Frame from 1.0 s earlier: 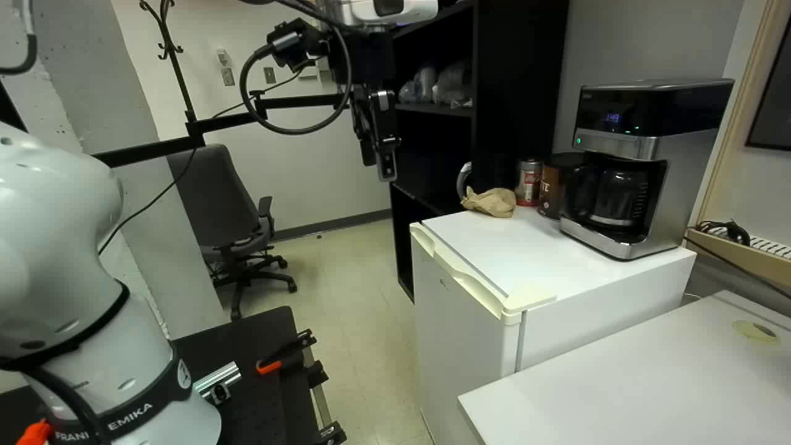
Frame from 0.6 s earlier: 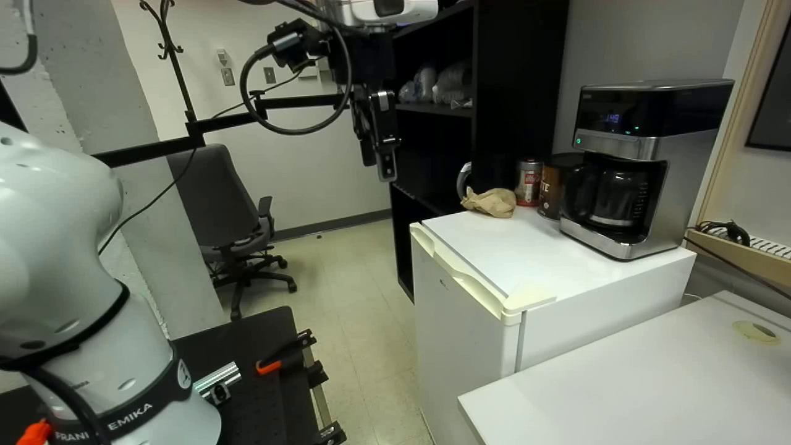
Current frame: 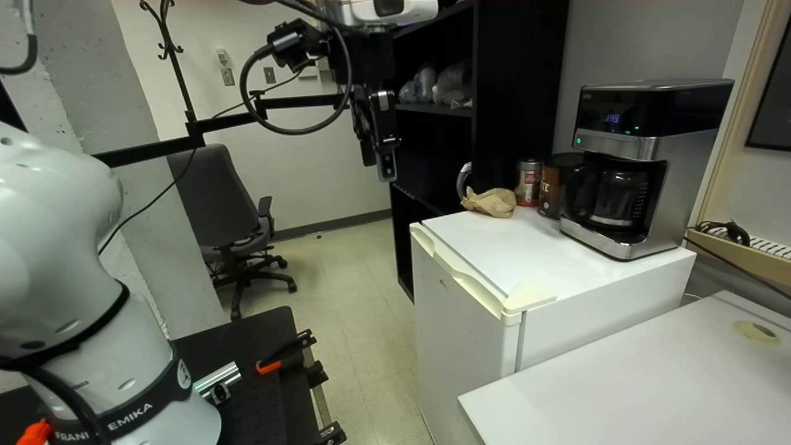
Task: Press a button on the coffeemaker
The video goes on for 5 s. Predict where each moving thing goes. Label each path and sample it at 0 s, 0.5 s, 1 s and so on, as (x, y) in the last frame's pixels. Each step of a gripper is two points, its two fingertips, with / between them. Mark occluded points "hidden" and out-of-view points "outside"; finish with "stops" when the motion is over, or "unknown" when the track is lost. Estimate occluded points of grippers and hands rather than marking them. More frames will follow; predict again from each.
gripper: (390, 181)/(375, 167) (392, 183)/(379, 172) (416, 178)/(412, 175) (461, 164)/(461, 164) (510, 154)/(510, 154) (565, 125)/(564, 125) (573, 108)/(573, 108) (576, 117)/(576, 117) (588, 128)/(588, 128) (594, 126)/(593, 126) (588, 129)/(588, 129)

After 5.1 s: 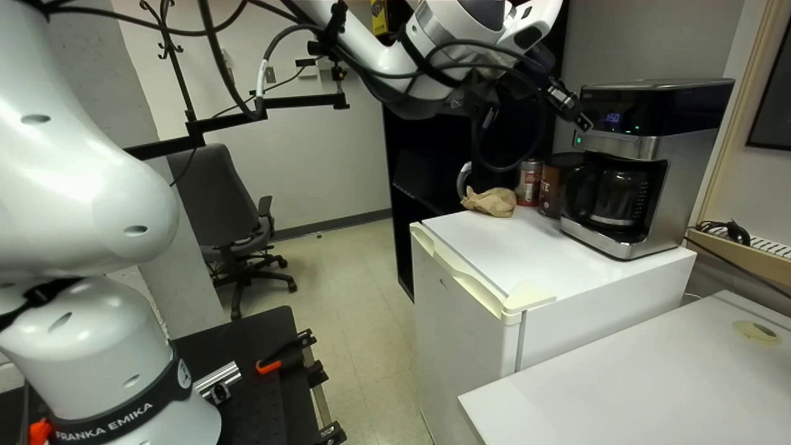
gripper: (588, 131)/(588, 131) (590, 127)/(590, 127) (587, 139)/(587, 138) (617, 144)/(616, 144) (625, 146)/(624, 146) (631, 148)/(631, 148) (636, 147)/(636, 147) (621, 149)/(621, 149) (592, 151)/(591, 151) (563, 156)/(563, 156) (546, 163)/(546, 163)

